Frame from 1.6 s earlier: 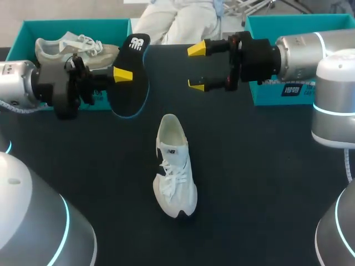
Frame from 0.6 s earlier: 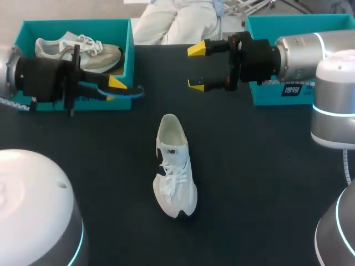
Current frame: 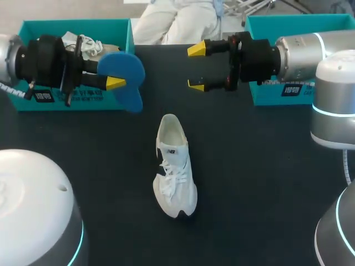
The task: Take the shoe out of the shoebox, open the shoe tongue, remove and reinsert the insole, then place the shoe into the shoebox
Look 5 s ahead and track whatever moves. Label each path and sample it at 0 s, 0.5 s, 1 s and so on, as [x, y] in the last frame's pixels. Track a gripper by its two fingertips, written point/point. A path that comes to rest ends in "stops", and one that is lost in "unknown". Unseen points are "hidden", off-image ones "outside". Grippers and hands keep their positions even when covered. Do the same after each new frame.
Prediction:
black and blue insole: [124, 78] [125, 80] [127, 82] [132, 90] [138, 100] [144, 100] [148, 99] [150, 101] stops
robot's left gripper: [125, 81]/[125, 84] [125, 78]/[125, 80] [127, 78]/[127, 79] [136, 81]/[136, 81] [140, 84]/[140, 83] [150, 88]/[150, 86] [151, 84]/[151, 82] [153, 86]/[152, 84] stops
robot's right gripper: [187, 57]/[188, 84] [188, 57]/[188, 84] [188, 57]/[188, 84] [188, 57]/[188, 84] [188, 57]/[188, 84] [182, 63]/[189, 85] [178, 68]/[193, 88] [170, 68]/[192, 88] [165, 78]/[192, 92] [149, 76]/[183, 85] [136, 72]/[173, 74]

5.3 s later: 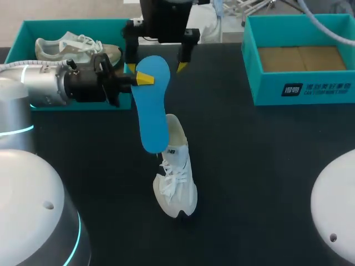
robot's right gripper: [135, 74]/[173, 72] [133, 80]/[172, 75] [130, 79]/[169, 74] [130, 80]/[169, 82] [150, 71]/[185, 82] [162, 70]/[190, 81] [160, 76]/[180, 92] [170, 78]/[180, 98] [179, 83]/[185, 103] stops

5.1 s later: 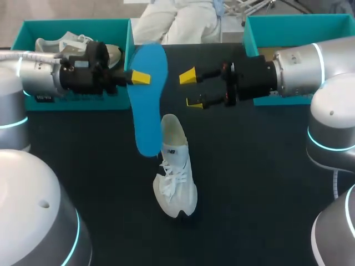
black and blue insole: [148, 96] [145, 75] [142, 64] [139, 60] [138, 65] [138, 70] [139, 74] [150, 76] [161, 78] [169, 79] [171, 79]
robot's left gripper: [150, 84]/[149, 82] [146, 70]/[145, 70] [143, 64]/[143, 65] [142, 65]/[142, 67] [140, 69]/[140, 71] [139, 74]/[139, 77] [141, 78]/[141, 80] [146, 83]/[146, 85] [163, 87]/[164, 88] [169, 86]/[170, 87] [173, 86]/[173, 87]
robot's right gripper: [180, 84]/[186, 104] [180, 84]/[186, 104] [180, 84]/[186, 104] [180, 84]/[186, 104] [180, 84]/[186, 104] [180, 84]/[186, 104] [180, 84]/[186, 104] [179, 84]/[185, 104] [166, 89]/[171, 106] [162, 95]/[164, 102] [161, 96]/[162, 100]

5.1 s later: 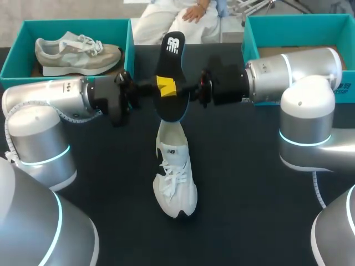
black and blue insole: [171, 79] [172, 81] [174, 76] [176, 62] [177, 56] [176, 63] [173, 73] [175, 73] [173, 76] [168, 83] [164, 89]
robot's left gripper: [173, 86]/[173, 88] [172, 87]/[173, 89] [164, 77]/[166, 91] [140, 80]/[139, 111] [140, 80]/[137, 113] [140, 102]/[132, 132] [137, 113]/[130, 143] [137, 114]/[130, 143] [141, 123]/[136, 153] [148, 125]/[145, 154] [151, 122]/[149, 151]
robot's right gripper: [161, 96]/[162, 101] [161, 99]/[161, 100] [165, 94]/[165, 95] [169, 81]/[170, 81] [167, 83]/[168, 83] [171, 93]/[172, 93] [168, 102]/[168, 102] [167, 102]/[168, 102] [170, 107]/[171, 107] [165, 109]/[166, 109] [159, 118]/[159, 118]

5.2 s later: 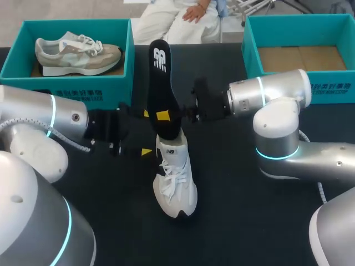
black and blue insole: [163, 92] [163, 97] [164, 109] [168, 114] [169, 113] [169, 120] [170, 125] [171, 126] [169, 130] [170, 134] [171, 142]
robot's right gripper: [158, 119]/[158, 119] [158, 122]/[159, 122] [160, 137]/[160, 137] [161, 141]/[162, 140] [160, 135]/[162, 130] [163, 132]/[163, 131] [165, 145]/[165, 145] [162, 133]/[163, 130] [161, 145]/[161, 145] [160, 138]/[162, 135] [161, 129]/[162, 129]

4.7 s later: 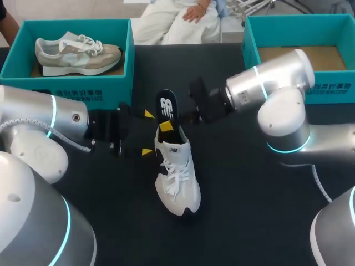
black and blue insole: [170, 136] [171, 146] [171, 146] [171, 147] [172, 154] [173, 159] [175, 162] [176, 165] stops
robot's right gripper: [161, 131]/[163, 128] [161, 137]/[161, 137] [161, 136]/[162, 135] [162, 131]/[162, 131] [161, 141]/[161, 141] [161, 142]/[163, 141] [163, 135]/[164, 135] [161, 143]/[162, 143] [157, 136]/[159, 134] [149, 122]/[150, 119] [159, 101]/[162, 99]

